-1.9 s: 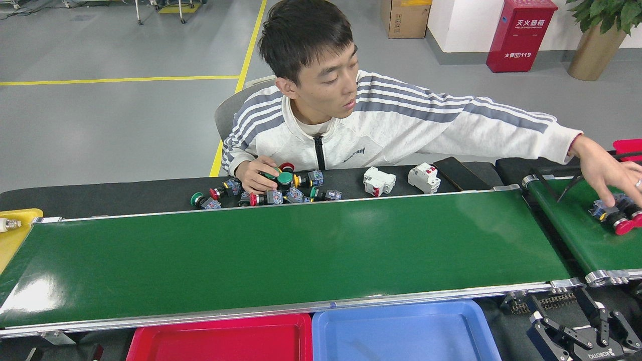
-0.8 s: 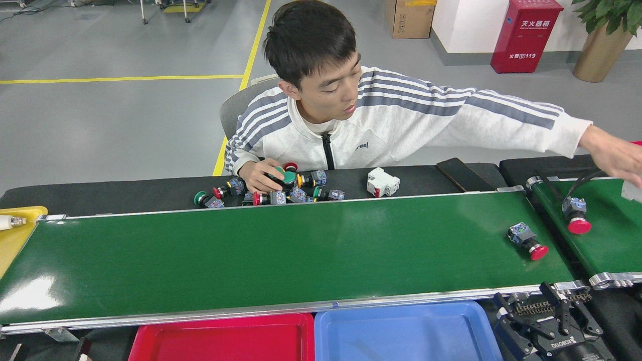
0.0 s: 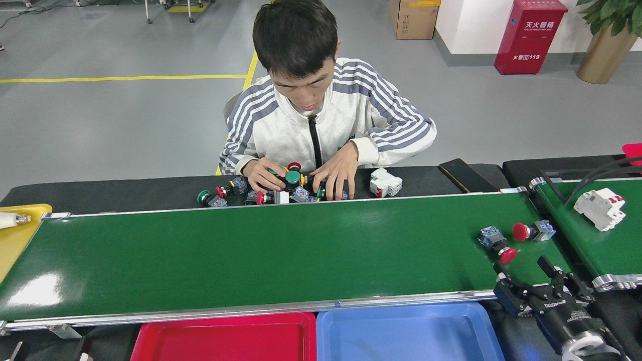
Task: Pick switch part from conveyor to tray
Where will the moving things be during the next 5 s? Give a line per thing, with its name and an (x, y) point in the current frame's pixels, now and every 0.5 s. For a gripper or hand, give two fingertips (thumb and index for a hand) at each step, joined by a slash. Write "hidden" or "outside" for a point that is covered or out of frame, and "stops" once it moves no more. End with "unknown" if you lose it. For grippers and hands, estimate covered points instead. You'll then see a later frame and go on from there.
red push-button switch: (497, 244) (476, 246) (462, 244) (435, 234) (295, 298) (224, 342) (219, 346) (219, 345) (220, 345) (218, 346) (214, 348)
red push-button switch: (534, 232) (513, 234) (493, 233) (471, 234) (453, 239) (434, 240) (412, 241) (392, 242) (370, 242) (346, 243) (319, 243)
white circuit breaker: (600, 209) (588, 214) (543, 233) (519, 235) (506, 237) (485, 239) (463, 240) (444, 241) (426, 239) (420, 261) (441, 329)
yellow push-button switch: (315, 182) (466, 167) (590, 209) (597, 224) (545, 234) (519, 237) (497, 237) (476, 237) (456, 238) (433, 239) (408, 238)
green push-button switch: (333, 193) (494, 167) (607, 199) (610, 211) (591, 217) (558, 227) (537, 231) (517, 233) (496, 234) (473, 234) (447, 233)
green push-button switch: (297, 187) (300, 187) (302, 187) (302, 187) (304, 186) (344, 152) (555, 199) (627, 236) (581, 250) (524, 253) (487, 251)
red push-button switch: (273, 199) (275, 198) (277, 198) (278, 198) (286, 195) (340, 170) (556, 199) (634, 219) (611, 224) (575, 228) (545, 240)
red push-button switch: hidden hidden hidden hidden (334, 196) (342, 188) (342, 185) (342, 185) (337, 188) (324, 188) (396, 158)
red push-button switch: (294, 174) (298, 174) (301, 173) (301, 173) (307, 173) (306, 174) (305, 174) (306, 174) (307, 174) (310, 182) (402, 156)
green push-button switch: (275, 174) (278, 174) (281, 173) (282, 173) (285, 173) (287, 173) (287, 173) (288, 173) (288, 173) stops
red push-button switch: (232, 188) (234, 187) (236, 187) (237, 187) (242, 186) (244, 186) (244, 186) (244, 185) (245, 185) (243, 185) (238, 186)
green push-button switch: (212, 201) (215, 199) (217, 199) (218, 199) (223, 197) (225, 196) (225, 196) (225, 196) (226, 196) (224, 196) (219, 198)
white circuit breaker: (385, 183) (388, 183) (390, 183) (389, 183) (394, 184) (396, 185) (396, 185) (398, 185) (398, 185) (396, 185) (391, 184)
hand on the right: (313, 173)/(315, 192) (461, 163)/(483, 177) (595, 196)/(611, 190) (382, 175)/(391, 182) (306, 175)/(298, 196) (348, 139)/(336, 163) (554, 196)/(556, 193) (531, 176)/(548, 182) (387, 169)/(385, 183) (319, 173)/(309, 188) (391, 151)/(404, 161)
robot's right gripper: (541, 258)/(500, 263) (515, 248)/(477, 253) (466, 235)/(458, 237) (448, 230)/(445, 231) (306, 273)/(282, 314) (361, 256)/(329, 285) (509, 270)/(464, 270) (470, 237)/(429, 244) (428, 227)/(415, 229) (409, 226)/(409, 227) (454, 310)/(422, 337)

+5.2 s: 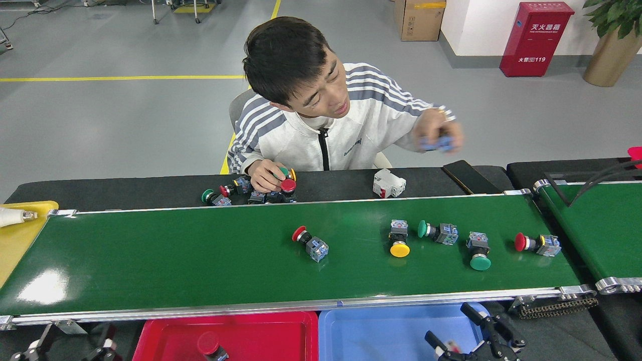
red push-button switch: (213, 349) (213, 349) hidden hidden (211, 349) (211, 349) hidden hidden (225, 341) stops
red push-button switch: (311, 244) (290, 245) (269, 244) (248, 245) (224, 247) (220, 250) (242, 296) (243, 319) (267, 328) stops
white circuit breaker: (451, 355) (471, 360) hidden hidden hidden (469, 358) (477, 360) hidden hidden hidden hidden
yellow push-button switch: (399, 238) (379, 239) (358, 239) (337, 240) (310, 241) (289, 241) (275, 242) (257, 241) (241, 240) (222, 240) (199, 240)
green push-button switch: (438, 233) (418, 233) (397, 234) (377, 235) (349, 235) (328, 235) (315, 236) (298, 237) (282, 236) (262, 236) (239, 236)
green push-button switch: (478, 251) (458, 252) (438, 252) (427, 251) (401, 254) (327, 292) (291, 339) (288, 351) stops
red push-button switch: (538, 245) (518, 246) (496, 247) (475, 247) (447, 245) (425, 246) (412, 250) (395, 251) (378, 253) (357, 252) (335, 250)
red push-button switch: (431, 144) (603, 214) (586, 216) (562, 219) (511, 232) (491, 232) (482, 238) (465, 240) (451, 242) (430, 242) (405, 242)
red push-button switch: (444, 142) (627, 217) (609, 224) (586, 232) (538, 229) (518, 232) (508, 237) (492, 240) (478, 243) (457, 242) (431, 242)
yellow push-button switch: (289, 176) (290, 176) (297, 176) (300, 174) hidden (304, 183) (521, 173) (604, 239) (558, 249) (531, 248) (507, 247)
green push-button switch: (281, 174) (281, 174) (287, 174) (283, 175) (277, 183) (296, 179) (536, 174) (628, 241) (605, 248) (555, 258) (530, 257)
red push-button switch: (288, 192) (289, 192) (294, 191) (296, 189) (284, 189) (299, 189) (557, 170) (631, 231) (618, 236) (576, 245) (552, 249)
red push-button switch: (236, 187) (237, 187) (239, 186) (239, 186) (233, 188) (233, 188) (242, 185) (247, 184) (254, 183) (267, 185) (315, 188)
green push-button switch: (257, 198) (258, 198) (260, 197) (262, 197) (262, 197) (265, 195) (278, 193) (289, 193) (320, 196) (326, 192) (332, 190)
green push-button switch: (274, 198) (275, 198) (277, 197) (280, 195) (280, 196) (282, 194) (291, 192) (298, 190) (317, 187) (318, 188) (328, 182)
green push-button switch: (217, 199) (218, 199) (220, 197) (220, 197) (214, 200) (214, 200) (223, 196) (228, 195) (236, 194) (251, 194) (306, 195)
white circuit breaker: (389, 183) (389, 183) (392, 183) (392, 183) (385, 183) (385, 183) (395, 184) (400, 185) (407, 186) stops
hand on the left: (283, 166)/(284, 178) (283, 166)/(285, 178) (289, 167)/(291, 180) (284, 165)/(282, 185) (277, 168)/(273, 190) (291, 190)/(277, 200) (303, 196)/(287, 202) (311, 192)/(297, 199) (317, 180)/(305, 192) (276, 174)/(260, 190) (315, 164)/(319, 189)
hand on the right: (429, 141)/(451, 148) (597, 215)/(624, 229) (346, 157)/(357, 168) (292, 169)/(304, 188) (283, 178)/(288, 198) (297, 179)/(301, 197) (506, 174)/(551, 170) (547, 211)/(573, 211) (352, 153)/(364, 164) (309, 186)/(321, 195) (318, 177)/(324, 190)
robot's left gripper: (60, 327)/(112, 327) (194, 246)/(238, 259) (231, 250)/(271, 259) (232, 249)/(271, 256) (208, 247)/(243, 248) (217, 252)/(219, 252) (239, 296)/(269, 325) (191, 300)/(229, 323) (111, 309)/(158, 316) (164, 270)/(205, 281) (183, 237)/(221, 244)
robot's right gripper: (465, 306)/(431, 331) (495, 270)/(451, 272) (468, 246)/(430, 246) (430, 245)/(426, 245) (407, 240)/(402, 241) (337, 274)/(305, 303) (323, 282)/(291, 317) (462, 275)/(420, 280) (460, 264)/(420, 272) (399, 241)/(366, 259) (343, 242)/(319, 259)

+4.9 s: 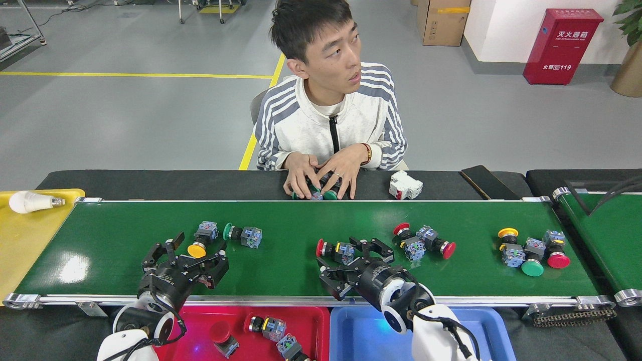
red push-button switch: (225, 341) (223, 340) (220, 342) (221, 347) (216, 351) (214, 352) (214, 351) (214, 350) (208, 353) hidden hidden
yellow push-button switch: (203, 240) (182, 240) (198, 267) (226, 315) (237, 337) (240, 343) (242, 342) (242, 341) (236, 344) stops
green push-button switch: (243, 236) (221, 236) (235, 248) (219, 254) (197, 255) (176, 256) (155, 255) (139, 254) (136, 255) (179, 317) (198, 337)
red push-button switch: (337, 251) (323, 245) (272, 298) (256, 324) hidden hidden hidden hidden hidden hidden hidden
red push-button switch: (409, 242) (387, 242) (362, 242) (337, 242) (316, 242) (295, 243) (274, 243) (256, 243) (226, 245) (206, 245) (179, 247)
red push-button switch: (435, 242) (413, 241) (387, 241) (362, 242) (341, 242) (321, 243) (299, 243) (281, 243) (251, 245) (231, 245) (204, 247)
yellow push-button switch: (511, 248) (487, 246) (462, 246) (438, 246) (417, 246) (396, 247) (370, 245) (354, 243) (309, 246) (244, 324) (233, 352)
green push-button switch: (534, 257) (510, 256) (484, 255) (459, 255) (437, 255) (415, 256) (390, 252) (372, 247) (327, 245) (262, 324) (255, 350)
red push-button switch: (556, 249) (532, 248) (506, 248) (482, 247) (461, 247) (440, 248) (417, 241) (401, 235) (375, 233) (357, 234) (332, 236)
red push-button switch: (315, 189) (317, 188) (468, 155) (601, 229) (567, 249) (519, 252) (491, 252) (472, 252) (442, 250) (422, 252) (395, 253)
green push-button switch: (330, 191) (342, 189) (494, 155) (616, 220) (612, 237) (575, 250) (545, 255) (525, 256) (495, 252) (475, 254) (449, 255)
green push-button switch: (327, 182) (333, 185) (510, 155) (626, 217) (625, 228) (595, 232) (557, 245) (536, 247) (505, 243) (486, 246) (460, 246)
green push-button switch: (306, 195) (304, 195) (305, 197) (304, 198) (304, 198) (305, 198) (305, 197) (307, 193) (326, 181) (506, 170) (602, 226)
white circuit breaker: (405, 186) (403, 186) (401, 185) (399, 185) (408, 182) hidden (638, 231) (626, 233) (580, 231) (537, 247) (509, 248)
hand on the left: (316, 164)/(319, 189) (312, 164)/(318, 190) (313, 170)/(316, 195) (312, 173)/(315, 196) (312, 174)/(315, 196) (313, 175)/(316, 197) (314, 178)/(318, 197) (312, 180)/(319, 198) (321, 168)/(322, 183) stops
hand on the right: (317, 178)/(323, 192) (324, 173)/(327, 185) (459, 155)/(481, 153) (594, 205)/(618, 210) (463, 190)/(482, 201) outside (636, 221)/(641, 216) (543, 176)/(566, 192) (348, 173)/(356, 189) (494, 166)/(519, 172) (512, 136)/(527, 145)
robot's left gripper: (186, 236)/(224, 245) (184, 240)/(199, 241) (193, 259)/(198, 260) (202, 309)/(237, 335) (143, 308)/(185, 322) (122, 305)/(165, 310) (116, 268)/(156, 271) (122, 259)/(160, 259) (130, 255)/(152, 253) (163, 306)/(199, 327) (152, 310)/(191, 326)
robot's right gripper: (350, 242)/(323, 260) (323, 248)/(321, 249) (296, 268)/(269, 300) (304, 292)/(276, 332) (458, 278)/(417, 279) (440, 261)/(397, 263) (402, 245)/(362, 252) (372, 234)/(354, 238) (323, 231)/(316, 234) (262, 282)/(223, 319) (429, 272)/(383, 274)

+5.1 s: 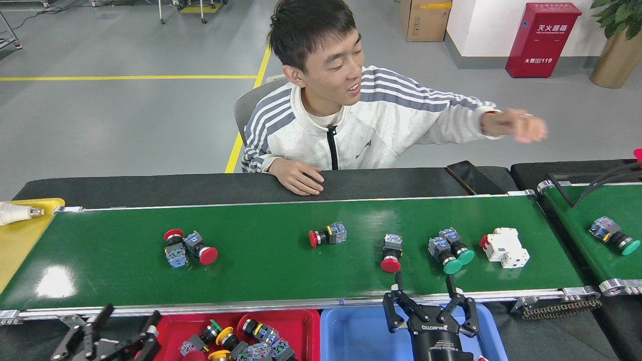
red push-button switch: (259, 332) (265, 329) (268, 326) (258, 330) (252, 332) (251, 334) (259, 333) (264, 331) (263, 331) (256, 332) (241, 338)
green push-button switch: (201, 339) (207, 336) (212, 333) (201, 338) (194, 341) (192, 343) (200, 339) (205, 337) (204, 337) (196, 340) (181, 348)
green push-button switch: (284, 354) (291, 352) (295, 349) (286, 352) hidden (278, 355) (285, 354) (289, 353) (288, 352) (281, 353) (268, 356)
red push-button switch: (175, 248) (164, 245) (150, 241) (113, 249) (82, 255) (124, 276) (218, 349) (228, 351) (228, 351) (222, 352) (208, 356)
red push-button switch: (200, 248) (189, 245) (175, 242) (134, 240) (104, 240) (108, 241) (103, 235) (89, 231) (67, 232) (35, 239) hidden
yellow push-button switch: (233, 355) (229, 356) (230, 354) (220, 357) (213, 359) (211, 360) hidden hidden hidden hidden hidden
green push-button switch: (255, 353) (263, 360) (268, 359) hidden hidden hidden hidden hidden hidden hidden hidden
red push-button switch: (328, 236) (315, 236) (301, 235) (266, 237) (238, 239) (214, 243) (202, 241) (186, 239) (163, 240) (129, 245) (86, 260)
red push-button switch: (391, 253) (379, 255) (363, 254) (309, 257) (242, 332) hidden hidden hidden hidden hidden hidden
green push-button switch: (444, 255) (432, 258) (415, 259) (380, 256) (352, 256) (328, 259) (313, 261) (295, 261) (270, 261) (237, 263) (195, 273)
green push-button switch: (456, 246) (445, 249) (428, 250) (393, 248) (364, 247) (341, 249) (327, 251) (310, 252) (286, 252) (254, 254) (211, 262)
green push-button switch: (614, 236) (580, 251) (551, 265) (510, 260) (480, 255) (458, 257) (446, 263) (428, 265) (404, 265) (372, 263) (331, 264)
white circuit breaker: (505, 248) (493, 252) (477, 254) (440, 250) (411, 247) (389, 249) (376, 253) (358, 254) (340, 255) (329, 263) (376, 328)
hand on the left: (322, 172)/(323, 182) (331, 169)/(335, 176) (295, 169)/(299, 173) (296, 168)/(300, 172) (291, 169)/(296, 173) (287, 169)/(292, 173) (299, 168)/(304, 172) (306, 168)/(310, 172) (304, 168)/(308, 172) (292, 169)/(297, 173) (271, 172)/(276, 176)
hand on the right: (512, 131)/(525, 140) (428, 156)/(434, 165) (389, 165)/(395, 171) (366, 166)/(372, 172) (356, 165)/(361, 171) (352, 165)/(357, 171) (363, 165)/(368, 171) (369, 165)/(374, 171) (367, 165)/(372, 171) (358, 164)/(363, 170) (336, 164)/(341, 170)
robot's left gripper: (128, 309)/(170, 319) (83, 295)/(130, 296) (122, 254)/(162, 256) (100, 261)/(140, 258) (83, 264)/(92, 262) (120, 282)/(126, 283) (183, 323)/(217, 354) (103, 317)/(151, 319) (110, 269)/(155, 269) (111, 260)/(151, 254) (65, 270)/(109, 258)
robot's right gripper: (443, 278)/(397, 276) (410, 258)/(367, 258) (381, 245)/(354, 246) (330, 247)/(327, 247) (255, 300)/(218, 341) (418, 289)/(376, 295) (446, 273)/(401, 276) (393, 257)/(353, 270) (338, 246)/(330, 249) (326, 258)/(322, 261) (392, 298)/(364, 333)

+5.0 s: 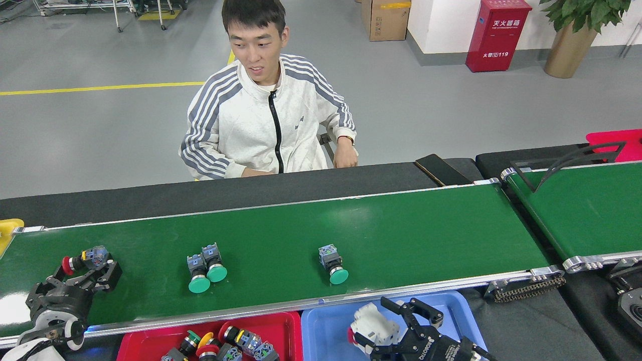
red push-button switch: (241, 338) (241, 338) (248, 336) (256, 334) (256, 335) (254, 336) (253, 336) (252, 336) (249, 337) (254, 336) (259, 335)
white circuit breaker: hidden (444, 356) (462, 356) (470, 358) (470, 358) (467, 358) (466, 358) (465, 357) (463, 356) (466, 358) (472, 359)
yellow push-button switch: (224, 350) (224, 350) (231, 348) (239, 347) (240, 348) (237, 349) (236, 349) (235, 349) (232, 350) (237, 349) (242, 348)
green push-button switch: (181, 348) (181, 348) (188, 346) (196, 343) (195, 343) (191, 345) (191, 345) (190, 345) (187, 346) (191, 345) (197, 343)
green push-button switch: (268, 356) (268, 356) (274, 355) (281, 354) (282, 355) (279, 355) (278, 355) (277, 355) (274, 355) (279, 355) (284, 354)
red push-button switch: (86, 261) (79, 255) (111, 258) (190, 318) (219, 343) (216, 344) (216, 344) (215, 344) (212, 345) (217, 344) (220, 344)
green push-button switch: (198, 273) (174, 277) (162, 274) (148, 271) (123, 273) (93, 278) (65, 280) (54, 274) (58, 259) (90, 246) (208, 332)
green push-button switch: (214, 262) (191, 266) (180, 264) (167, 261) (143, 263) (113, 267) (87, 270) (76, 264) (76, 250) (109, 241) (227, 336)
green push-button switch: (333, 264) (311, 267) (298, 269) (284, 269) (260, 272) (232, 276) (205, 278) (181, 280) (153, 283) (137, 282) (118, 279)
white circuit breaker: (373, 327) (407, 340) (415, 344) (424, 348) (425, 348) (422, 347) (421, 347) (420, 346) (416, 345) (421, 347) (427, 349)
hand on the left: (271, 172)/(276, 176) (269, 172)/(274, 176) (279, 171)/(284, 175) (290, 170)/(295, 174) (290, 170)/(295, 174) (284, 170)/(289, 174) (283, 170)/(288, 174) (283, 171)/(288, 175) (280, 171)/(285, 175) (286, 170)/(291, 174) (295, 169)/(300, 173)
hand on the right: (336, 164)/(341, 170) (334, 164)/(339, 170) (343, 164)/(348, 170) (355, 165)/(360, 171) (355, 165)/(360, 171) (350, 164)/(355, 170) (348, 164)/(353, 170) (348, 164)/(353, 170) (344, 164)/(349, 170) (351, 164)/(356, 170) (359, 165)/(364, 171)
robot's left gripper: (66, 270)/(111, 259) (71, 253)/(94, 245) (119, 251)/(136, 252) (196, 323)/(232, 347) (77, 321)/(128, 321) (56, 318)/(108, 313) (41, 292)/(89, 284) (48, 275)/(93, 264) (65, 259)/(87, 253) (100, 245)/(117, 245) (204, 326)/(238, 356)
robot's right gripper: (387, 301)/(360, 337) (452, 265)/(410, 270) (498, 263)/(453, 261) (528, 259)/(480, 256) (507, 277)/(462, 286) (517, 281)/(473, 292) (515, 282)/(472, 293) (514, 283)/(471, 294) (512, 284)/(469, 295) (515, 283)/(472, 295) (527, 282)/(482, 292)

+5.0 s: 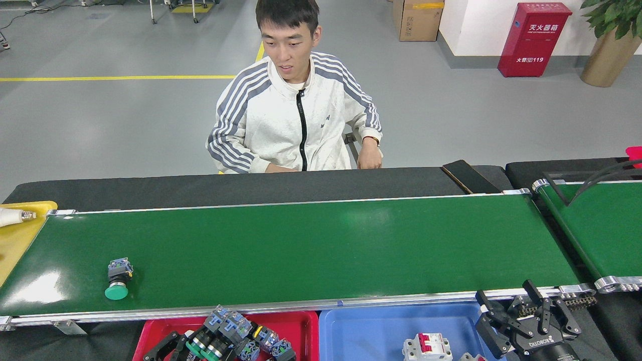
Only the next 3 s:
red push-button switch: hidden hidden hidden hidden hidden (237, 182) (351, 182)
green push-button switch: (209, 332) (178, 341) stops
green push-button switch: (227, 336) (254, 352) stops
green push-button switch: (118, 279) (96, 281) (73, 282) (50, 282) (28, 280) (64, 258) (206, 347)
hand on the left: (295, 169)/(300, 173) (293, 169)/(298, 173) (288, 164)/(291, 170) (18, 223)/(0, 220) (14, 230)/(12, 221) (238, 172)/(231, 184) (348, 174)/(349, 187)
hand on the right: (359, 165)/(364, 171) (358, 165)/(363, 171) (358, 165)/(363, 171) (355, 166)/(360, 172) outside outside (351, 130)/(360, 138)
robot's left gripper: (204, 326)/(237, 356) (128, 311)/(170, 326) (23, 341)/(77, 336) (4, 292)/(54, 287) (32, 280)/(62, 273) (63, 258)/(73, 256) (180, 317)/(214, 344)
robot's right gripper: (527, 282)/(482, 292) (530, 289)/(485, 298) (529, 289)/(484, 299) (553, 292)/(504, 293) stops

